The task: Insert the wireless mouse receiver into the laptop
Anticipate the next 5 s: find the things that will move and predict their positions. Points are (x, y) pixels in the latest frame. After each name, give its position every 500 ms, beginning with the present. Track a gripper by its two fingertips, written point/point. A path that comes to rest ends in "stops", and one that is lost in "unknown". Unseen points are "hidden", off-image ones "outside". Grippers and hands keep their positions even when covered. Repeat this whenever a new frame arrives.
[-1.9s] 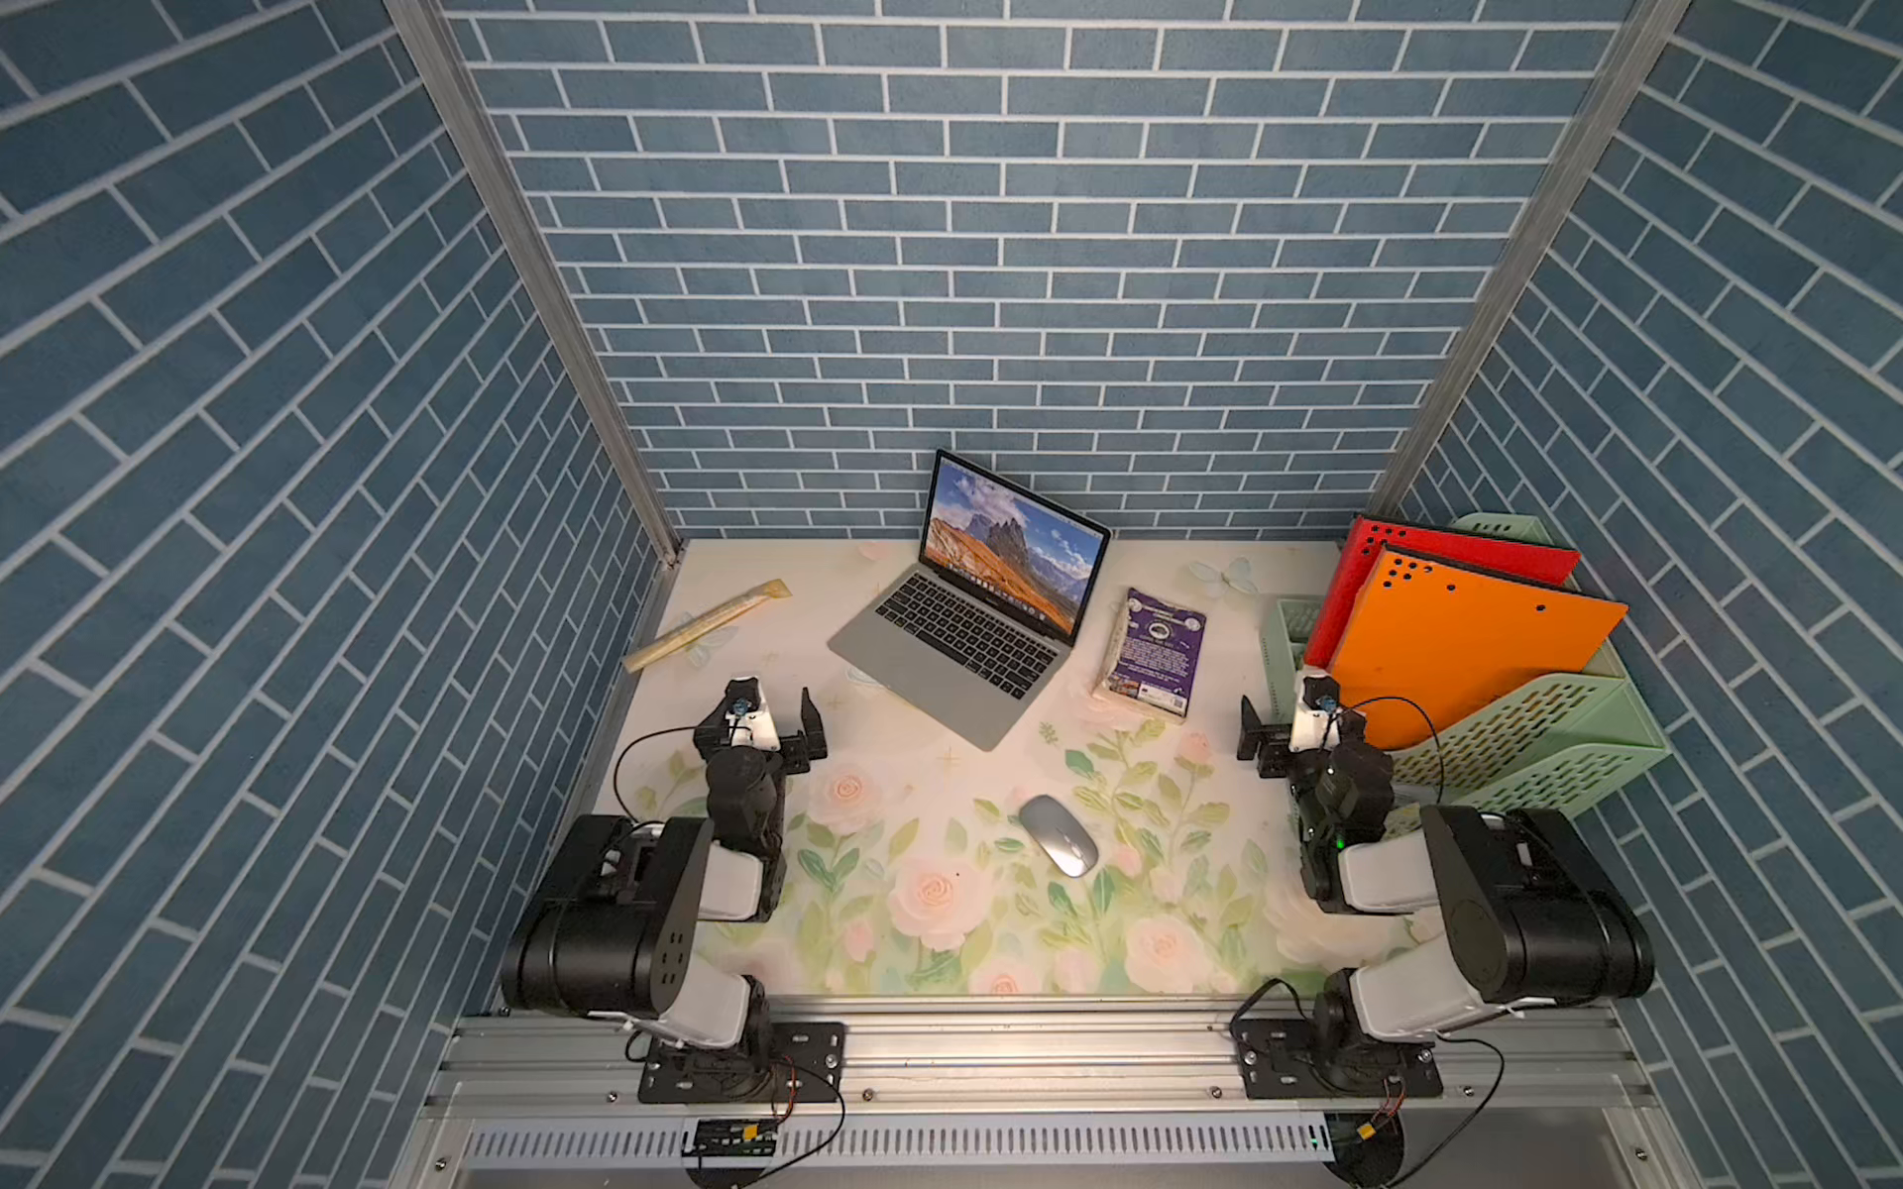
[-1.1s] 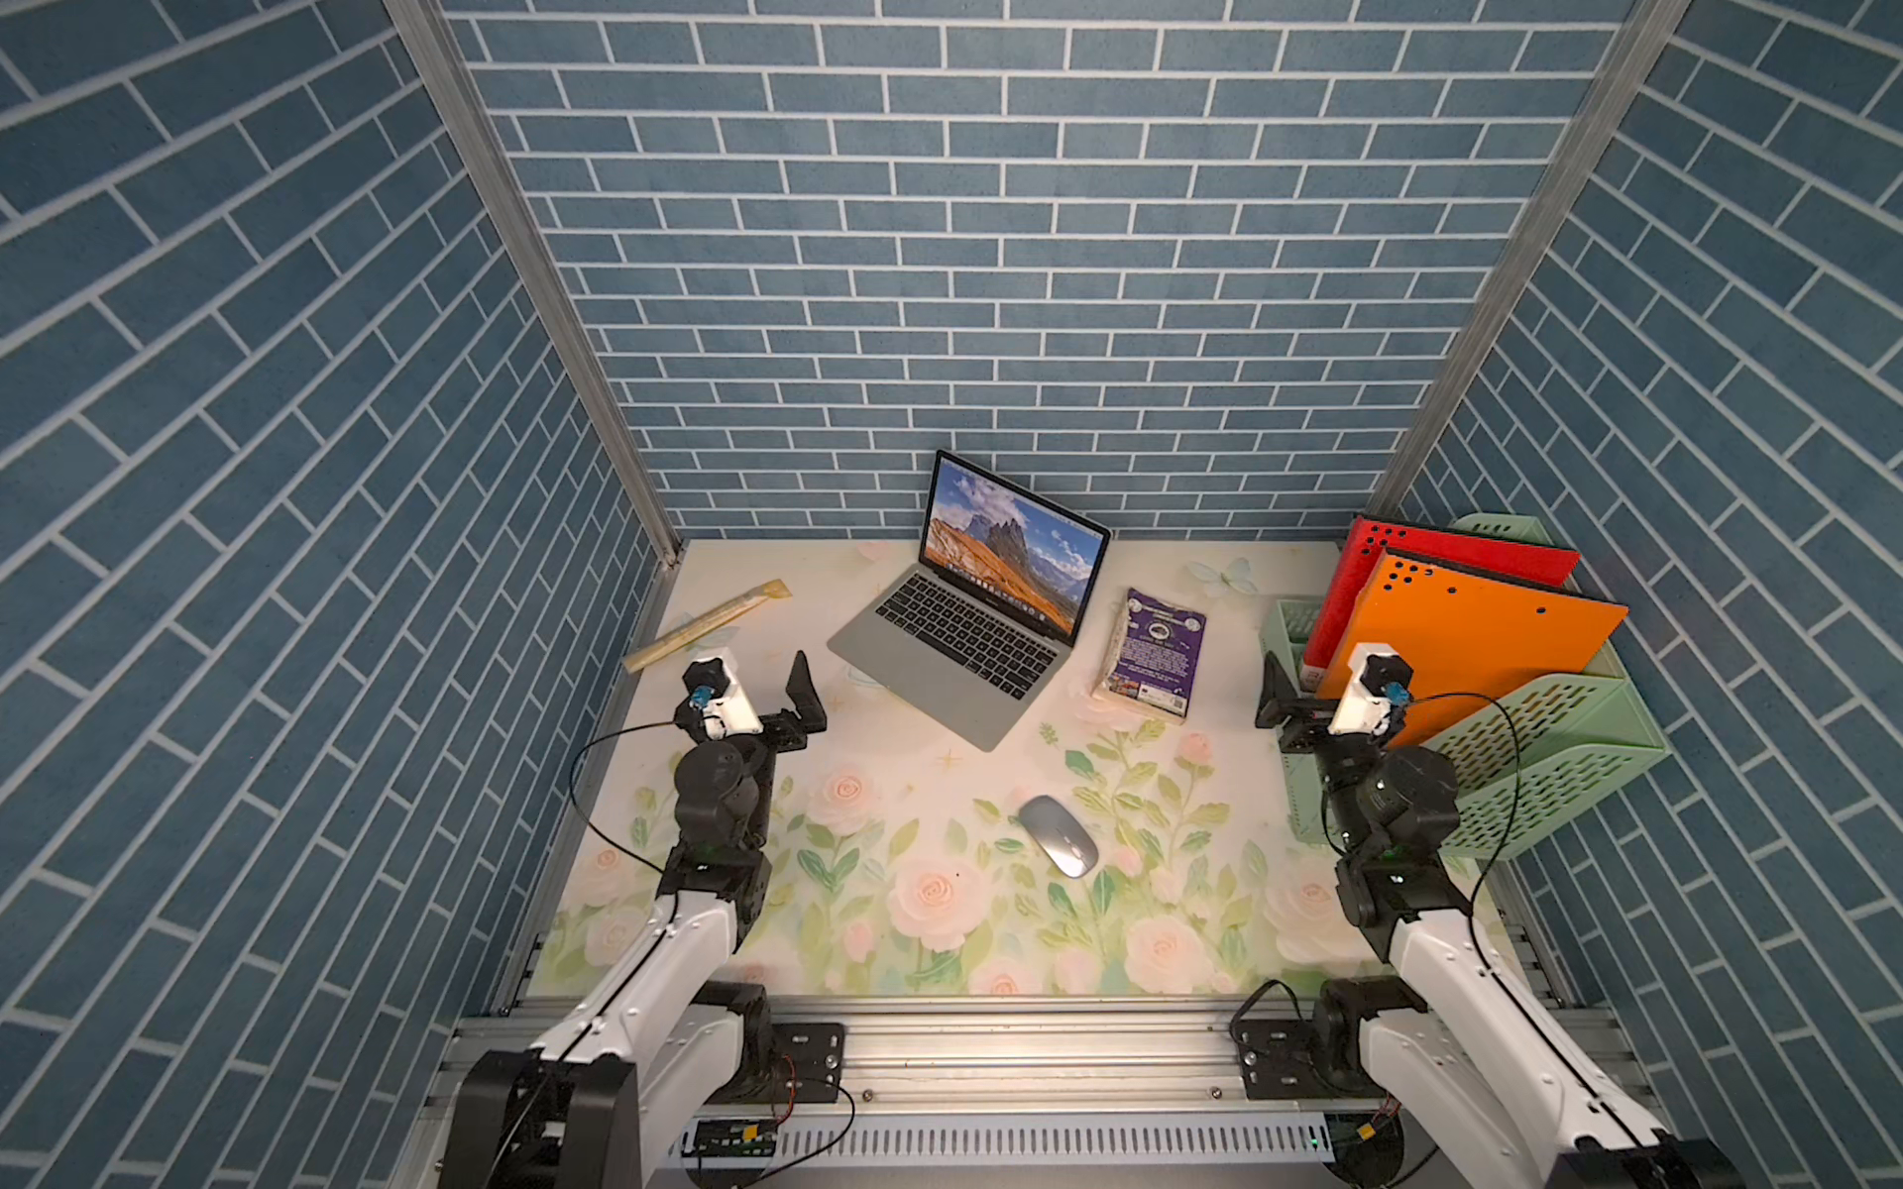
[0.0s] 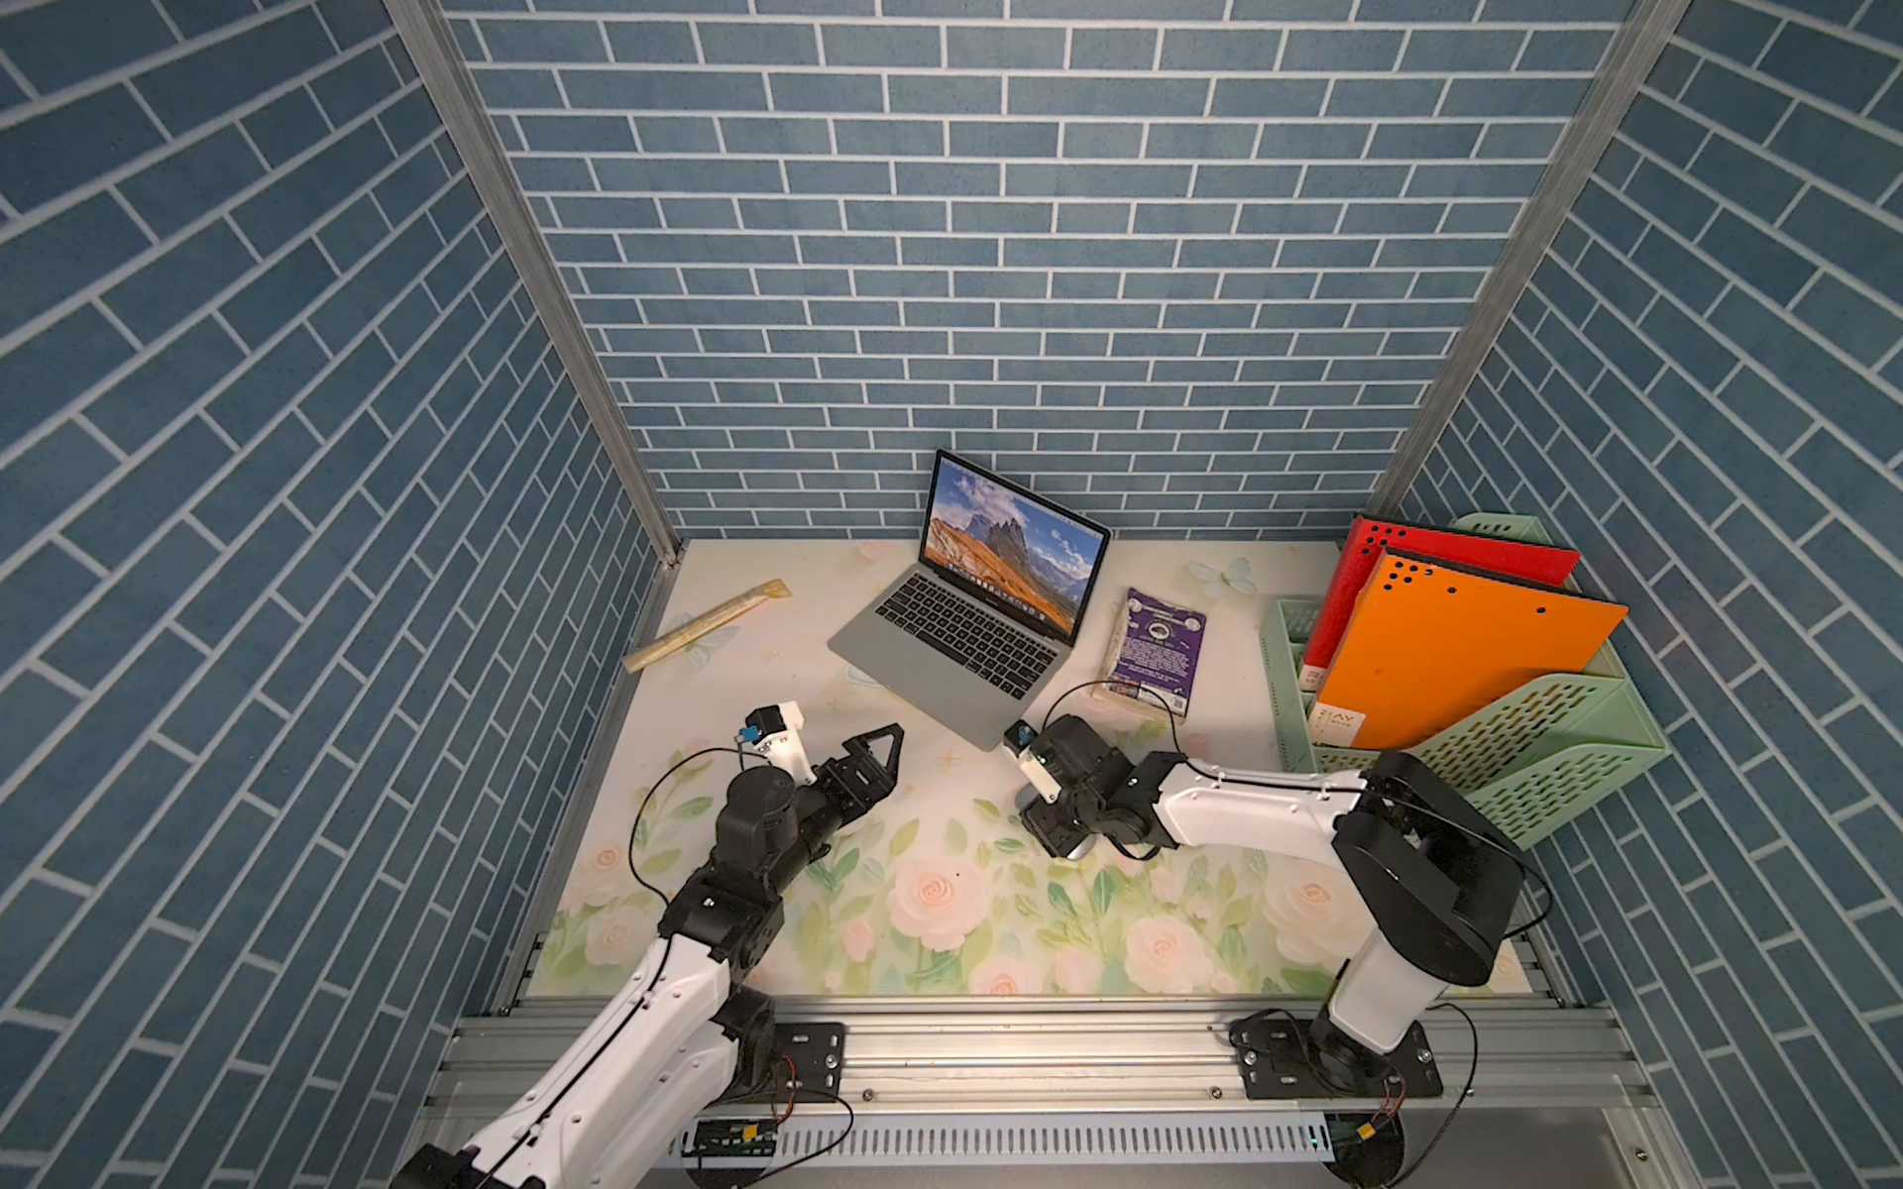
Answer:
silver wireless mouse: (1056, 835) (1041, 630) (1041, 633) (1041, 636) (1038, 679) (1000, 680) (974, 759) (922, 832) (922, 832) (977, 792) (1032, 752)
robot's left gripper: (857, 758)/(899, 729) (926, 692)/(900, 643) (1022, 664)/(974, 605) (1038, 652)/(1009, 620) (1009, 659)/(1000, 648) (947, 653)/(944, 645) (932, 644)/(933, 643) (899, 727)/(935, 716) (812, 789)/(858, 759) (806, 774)/(864, 748) (900, 698)/(954, 771)
robot's right gripper: (1025, 823)/(1056, 794) (1009, 641)/(1048, 615) (1008, 632)/(1048, 598) (1011, 638)/(1054, 602) (1015, 690)/(1057, 651) (1026, 744)/(1082, 692) (1028, 730)/(1055, 723) (1014, 803)/(1062, 777) (926, 871)/(967, 809) (920, 835)/(946, 801) (1016, 772)/(1031, 759)

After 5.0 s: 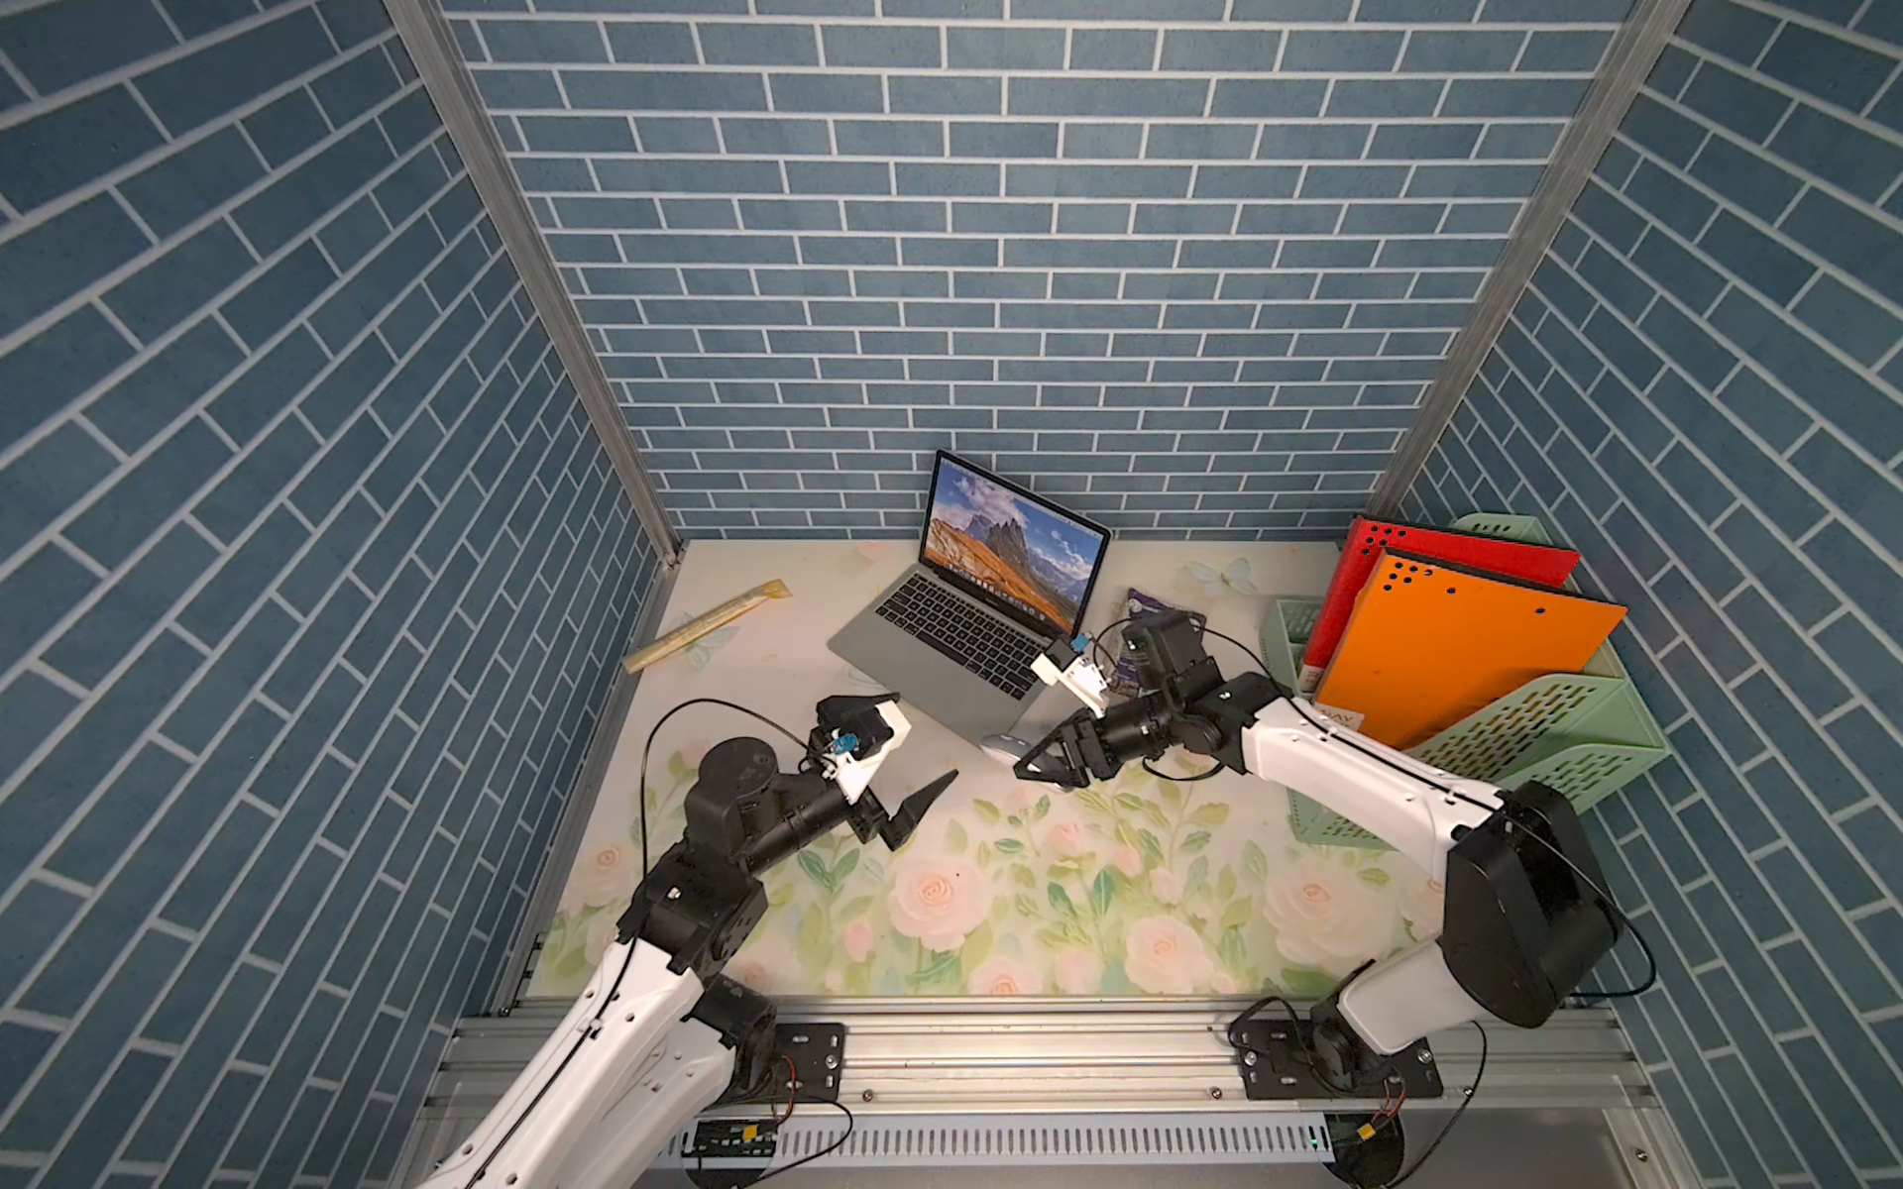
silver wireless mouse: (1032, 752) (1029, 844) (1032, 850) (1032, 847) (1009, 842) (991, 852) (973, 865) stops
robot's left gripper: (900, 698)/(954, 771) (994, 776)/(1007, 861) (1009, 819)/(1012, 860) (1016, 832)/(1018, 861) (991, 851)/(1003, 858) (976, 868)/(988, 861) (968, 877)/(982, 869) stops
robot's right gripper: (1016, 772)/(1031, 759) (1022, 856)/(1026, 847) (1028, 859)/(1028, 853) (1030, 855)/(1031, 854) (1059, 816)/(1090, 800) (1029, 836)/(1071, 819) (1006, 843)/(1046, 827) (996, 852)/(1036, 836) (993, 850)/(1033, 834) (995, 853)/(1034, 836) (986, 841)/(1030, 821)

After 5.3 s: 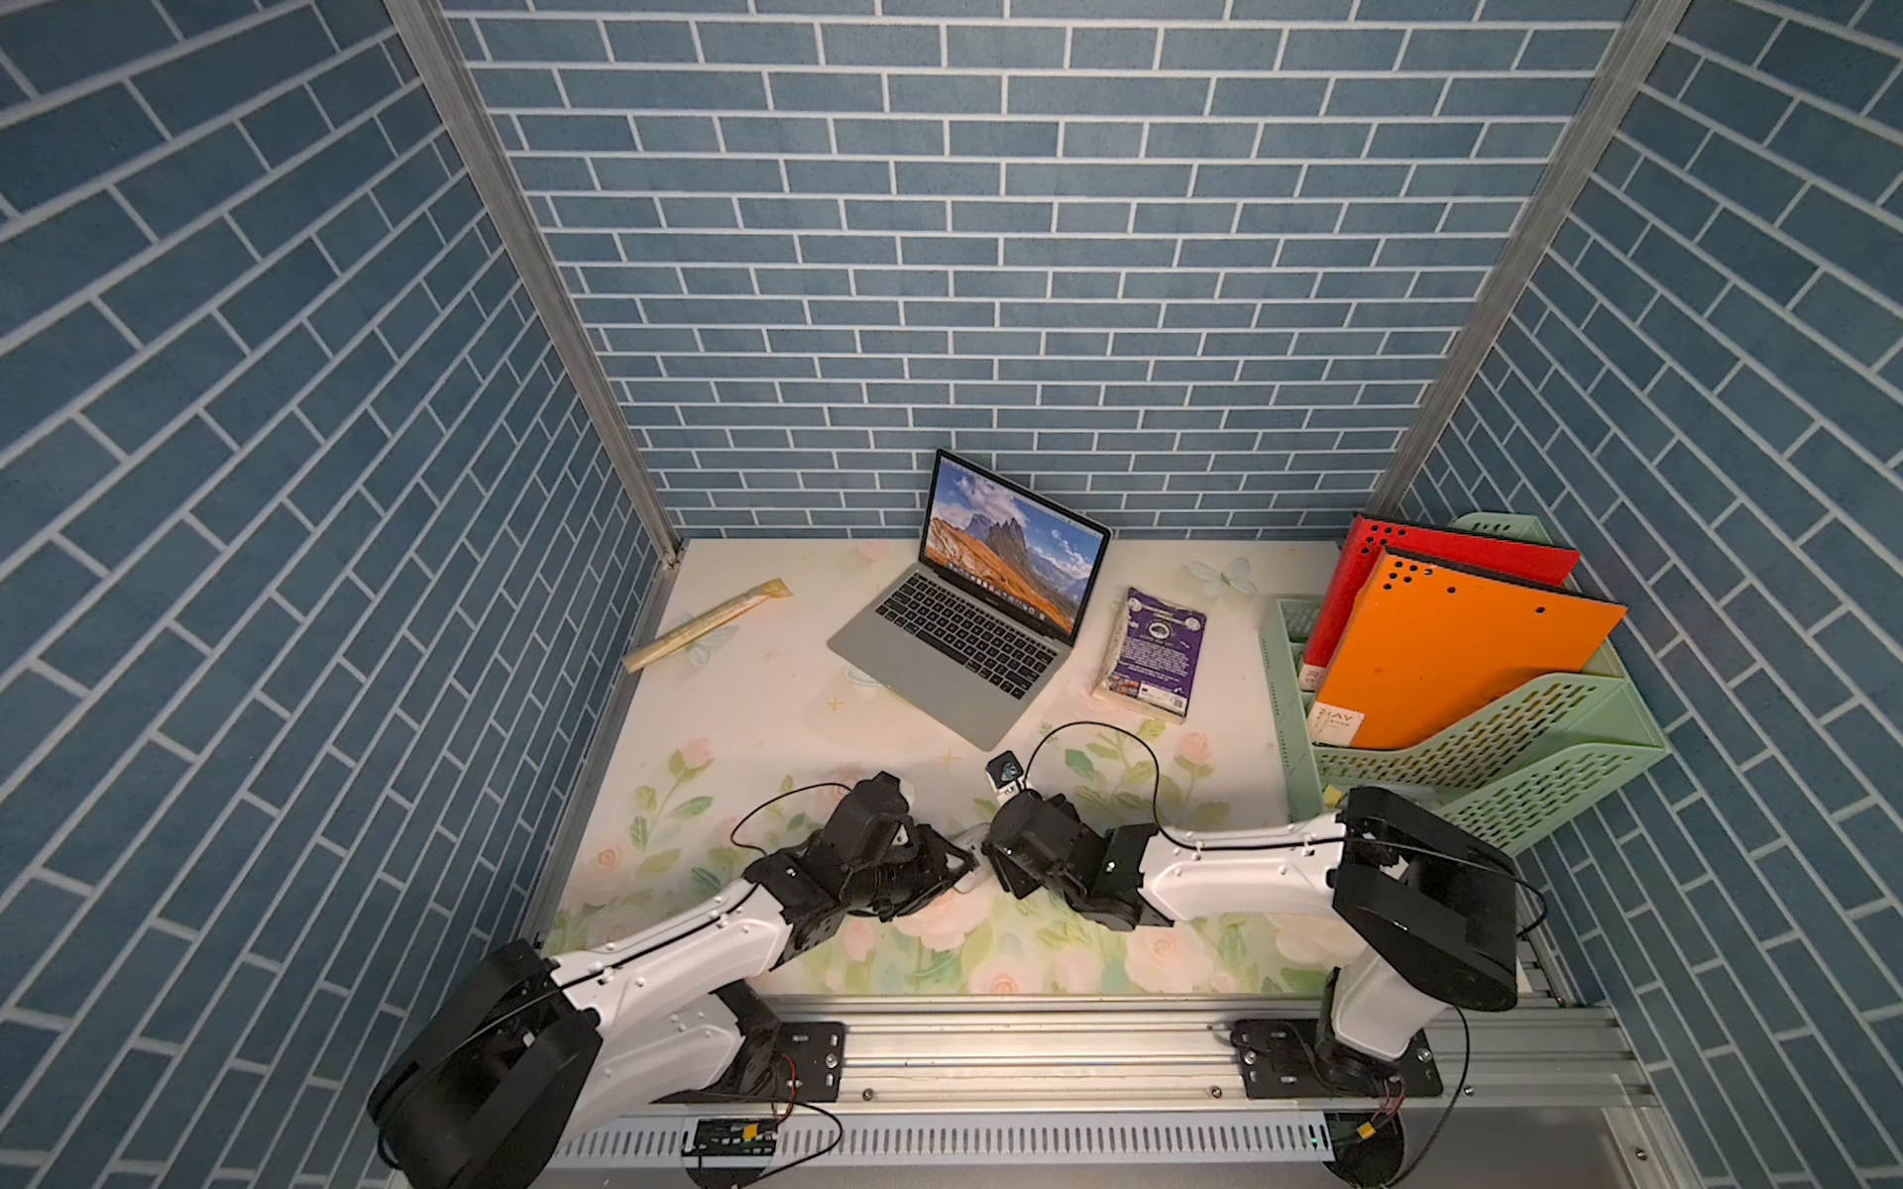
robot's left gripper: (959, 873)/(972, 864) (960, 881)/(973, 873) (901, 874)/(946, 856) (878, 839)/(929, 826) (883, 831)/(933, 820) (886, 829)/(936, 819) (887, 827)/(937, 817) (927, 833)/(965, 826) (996, 841)/(1015, 835) stops
robot's right gripper: (993, 837)/(1036, 810) (1061, 802)/(1111, 777) (1020, 829)/(1063, 803) (987, 830)/(1011, 809) (1011, 873)/(1028, 856) (1030, 873)/(1049, 848) (1014, 873)/(1031, 854) (1029, 865)/(1036, 858) (1015, 847)/(1021, 837) (1014, 851)/(1019, 841) (1019, 843)/(1041, 803)

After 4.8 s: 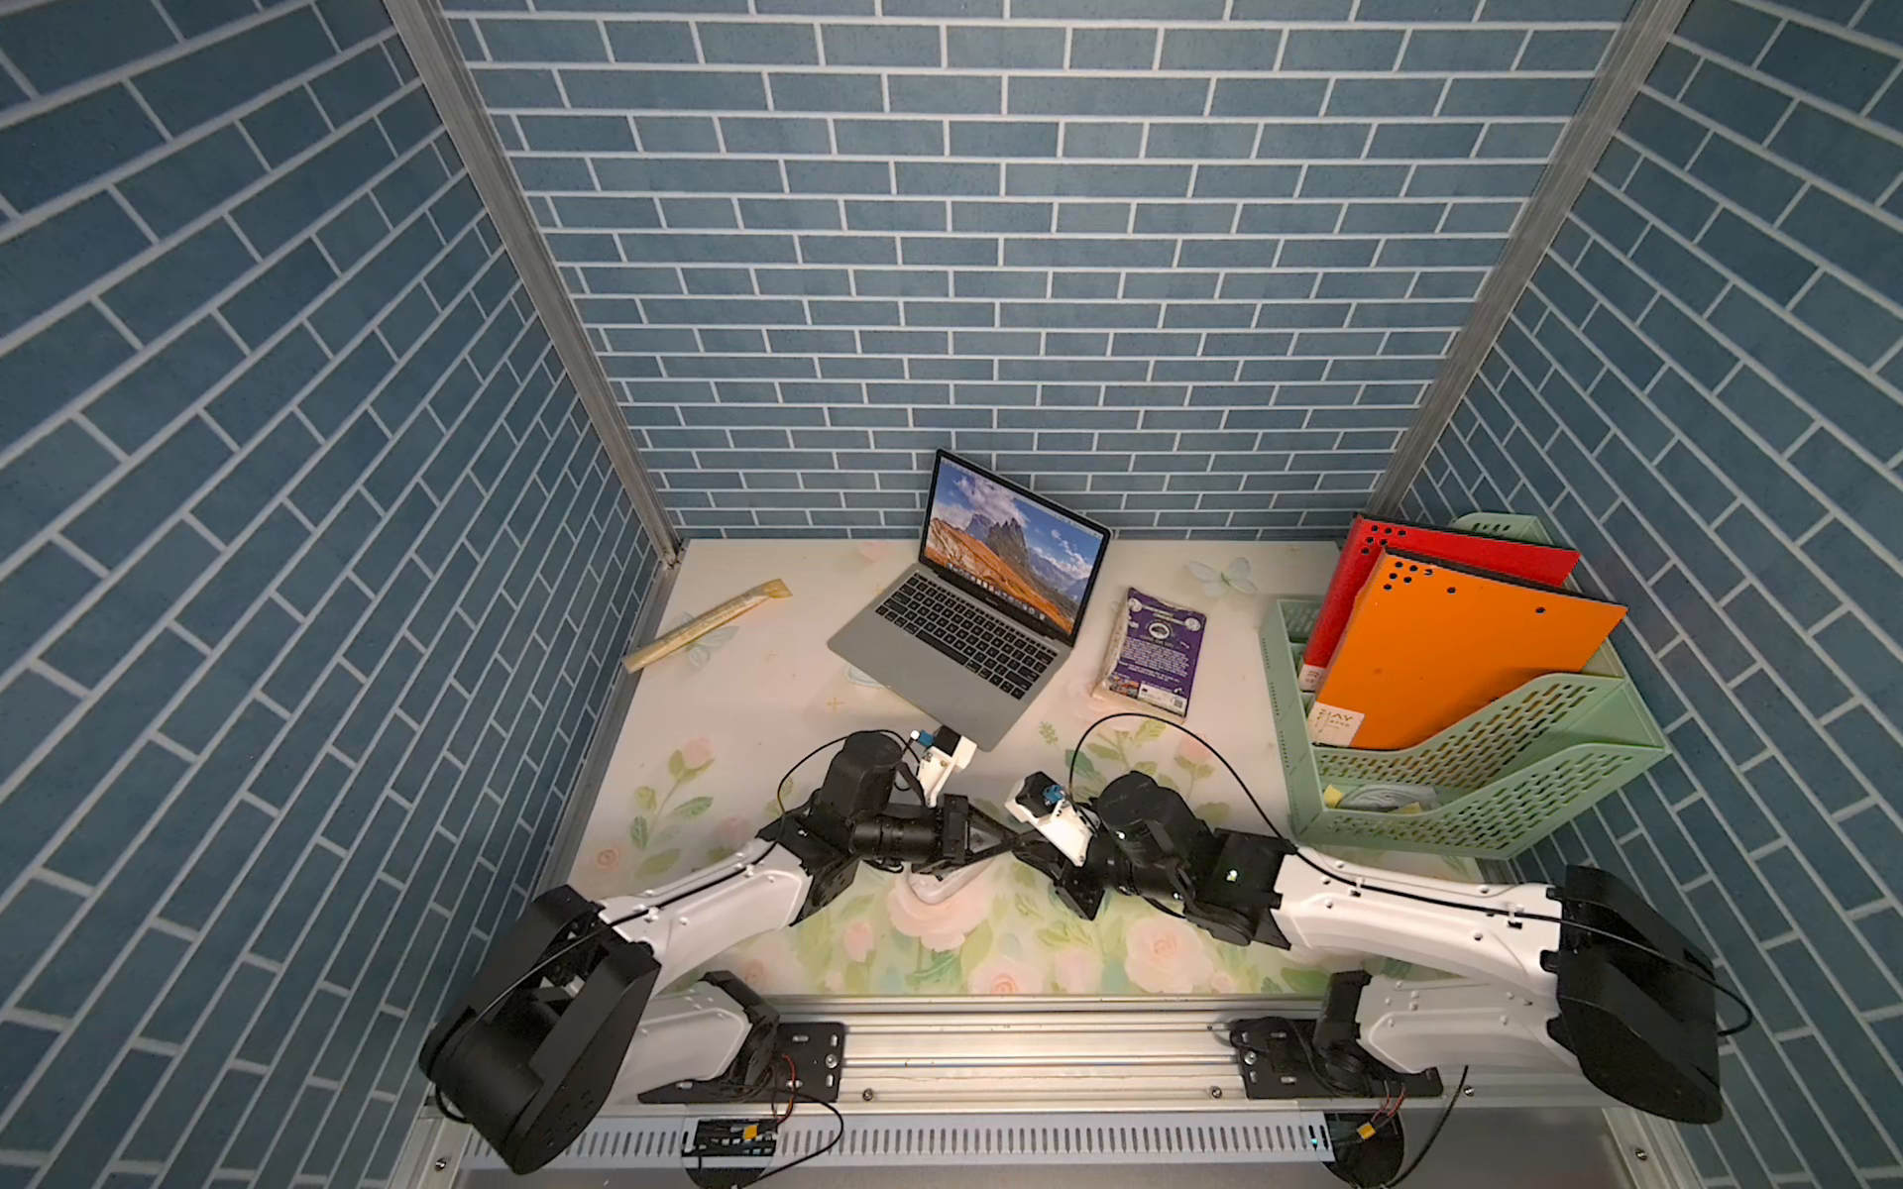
small USB receiver: (1014, 838) (1011, 823) (1008, 809) (1008, 809) (999, 782) (1006, 802) (1020, 823) (1020, 820) (1017, 811) (1011, 809) hidden
robot's left gripper: (1015, 842)/(1017, 841) (1002, 811)/(1003, 808) (1002, 808)/(1003, 805) (1003, 812)/(1004, 809) (988, 807)/(1006, 781) (998, 796)/(1015, 808) (1015, 804)/(1020, 815) stops
robot's right gripper: (1016, 851)/(1022, 840) (1029, 844)/(1054, 800) (1018, 833)/(1030, 807) (1005, 821)/(1009, 810) (1015, 794)/(1018, 788) (1010, 814)/(1011, 810) (1018, 831)/(1018, 829) (1020, 835)/(1020, 832) (1027, 825)/(1038, 788) (1022, 831)/(1034, 800) (1019, 827)/(1027, 805)

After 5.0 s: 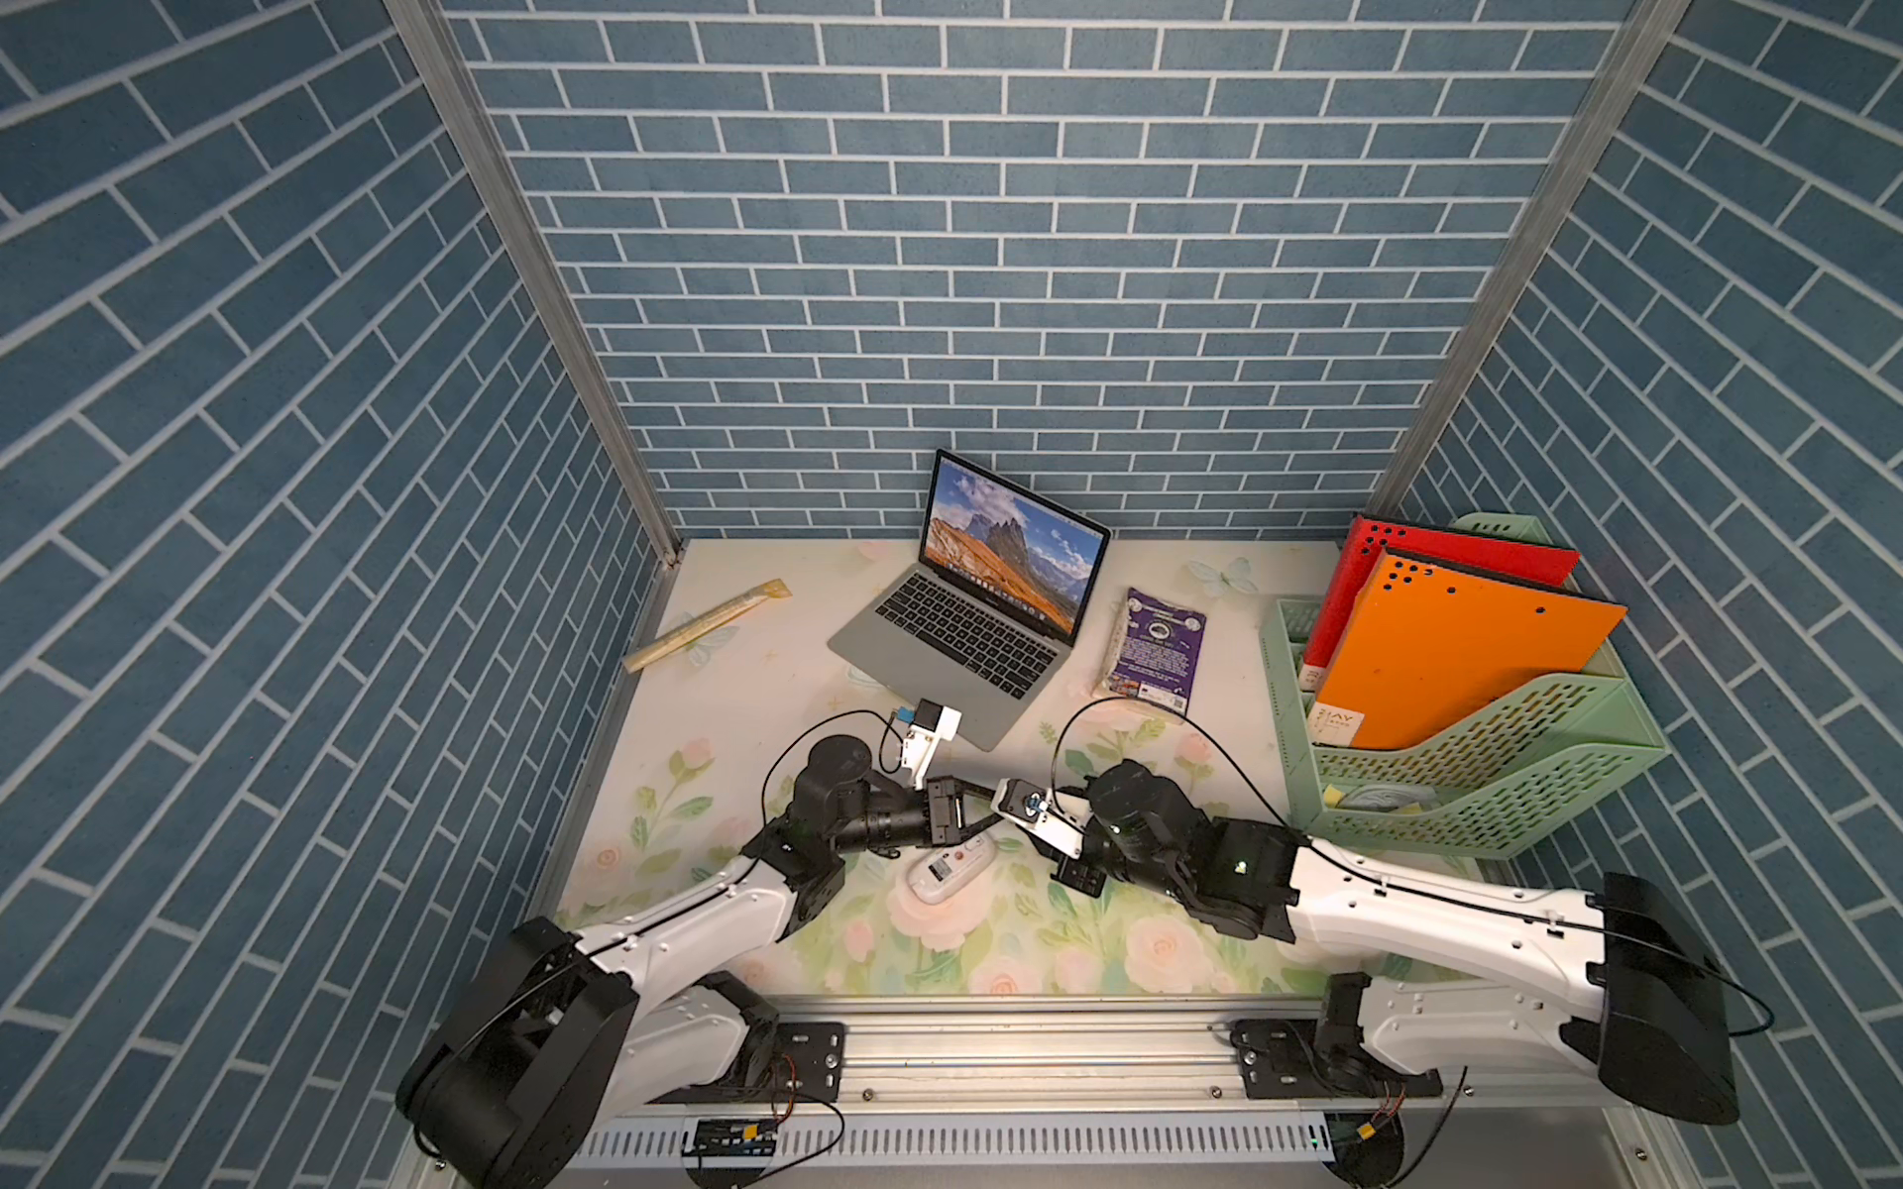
robot's left gripper: (1015, 805)/(1017, 805) (1013, 802)/(1018, 801) (901, 643)/(947, 630) (853, 546)/(898, 533) (875, 575)/(916, 564) (885, 575)/(922, 566) stops
robot's right gripper: (1019, 827)/(1027, 805) (1020, 820)/(1025, 807) (1060, 734)/(1067, 726) (1071, 690)/(1078, 684) (1064, 683)/(1069, 677) stops

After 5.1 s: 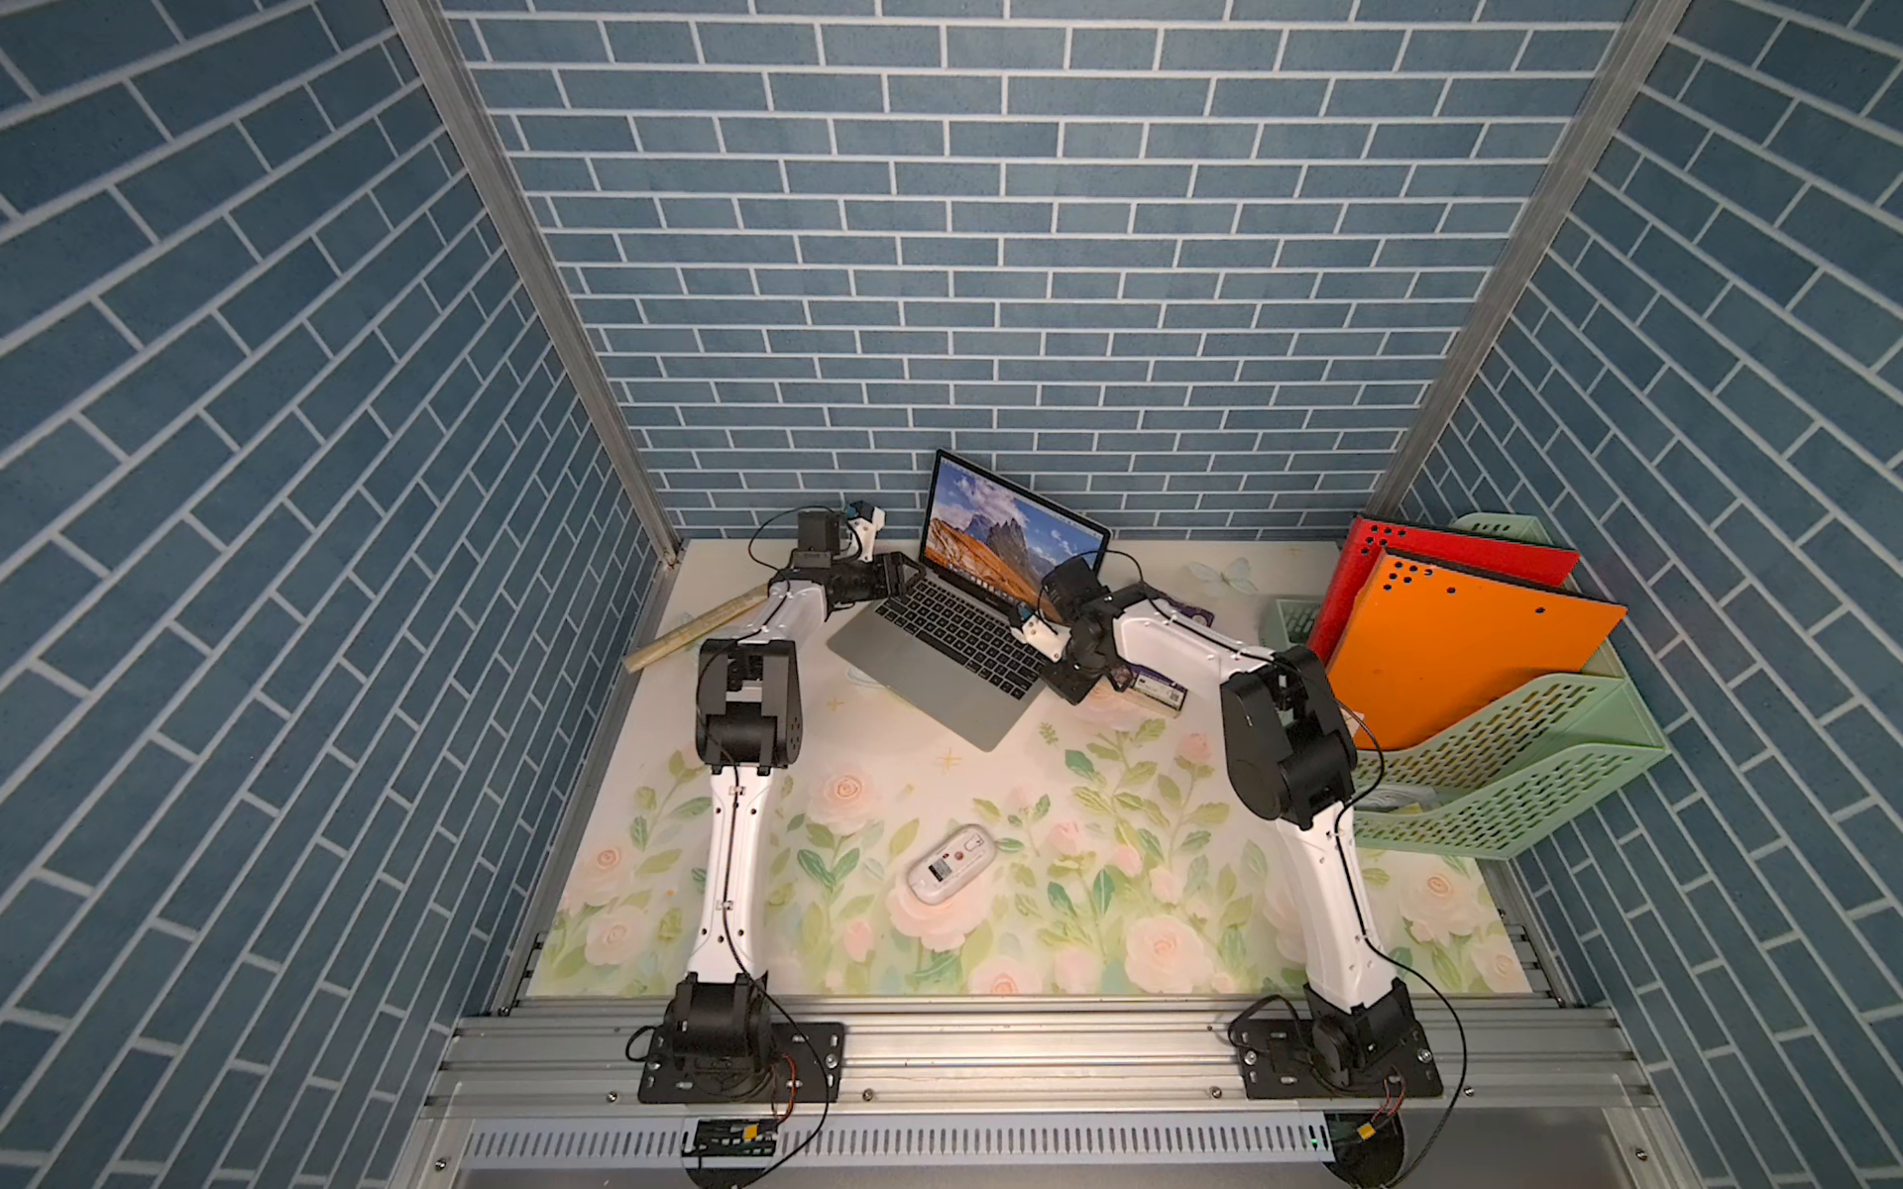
open gray laptop: (969, 603) (969, 603) (969, 603) (969, 603) (969, 603) (969, 603) (968, 605) (967, 608) (965, 613) (965, 635) (966, 660)
robot's left gripper: (899, 574)/(924, 570) (899, 574)/(924, 570) (898, 574)/(924, 570) (899, 574)/(924, 571) (899, 574)/(924, 571) (899, 574)/(923, 571) (899, 575)/(923, 571) (897, 573)/(922, 570) (899, 577)/(922, 574) (902, 599)/(922, 600) (902, 624)/(920, 632)
robot's right gripper: (1056, 688)/(1062, 681) (1059, 686)/(1065, 680) (1061, 686)/(1067, 679) (1062, 685)/(1067, 678) (1060, 682)/(1066, 676) (1058, 683)/(1064, 676) (1057, 683)/(1063, 676) (1046, 691)/(1053, 685) (1044, 694)/(1051, 688) (1042, 726)/(1048, 720) (1043, 751)/(1050, 745)

